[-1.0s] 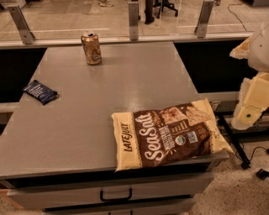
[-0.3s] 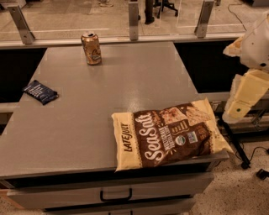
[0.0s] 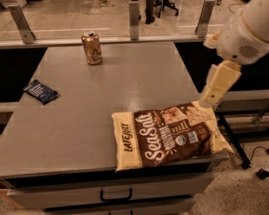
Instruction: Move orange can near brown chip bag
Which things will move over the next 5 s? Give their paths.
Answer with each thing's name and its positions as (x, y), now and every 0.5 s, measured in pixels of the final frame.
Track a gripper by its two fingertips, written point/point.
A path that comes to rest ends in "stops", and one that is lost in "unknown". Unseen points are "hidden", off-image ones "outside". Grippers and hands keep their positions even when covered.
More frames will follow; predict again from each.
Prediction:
orange soda can: (92, 49) (92, 49) (92, 49) (92, 49) (92, 49) (92, 49) (92, 49) (92, 49) (92, 49) (91, 43) (97, 34)
robot gripper: (204, 105)/(205, 43) (170, 79)/(175, 22) (159, 71)/(166, 16) (141, 66)/(150, 15) (121, 62)/(134, 18) (101, 58)/(117, 24) (91, 55)/(106, 30) (87, 54)/(98, 36) (86, 52)/(90, 43) (86, 46)/(91, 38) (93, 40)/(97, 31)

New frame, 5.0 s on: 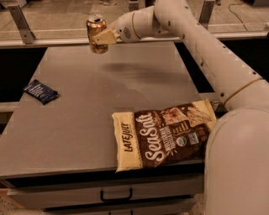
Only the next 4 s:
orange soda can: (97, 34) (100, 39) (111, 49) (127, 61) (137, 75) (144, 85) (148, 91) (146, 90) (144, 91)
robot gripper: (93, 40)/(97, 31) (96, 45)/(100, 35) (108, 54)/(112, 44) (125, 67)/(129, 55) (136, 81)/(140, 68) (145, 93)/(147, 77) (153, 104)/(153, 83) (163, 97)/(161, 63) (165, 71)/(166, 28)

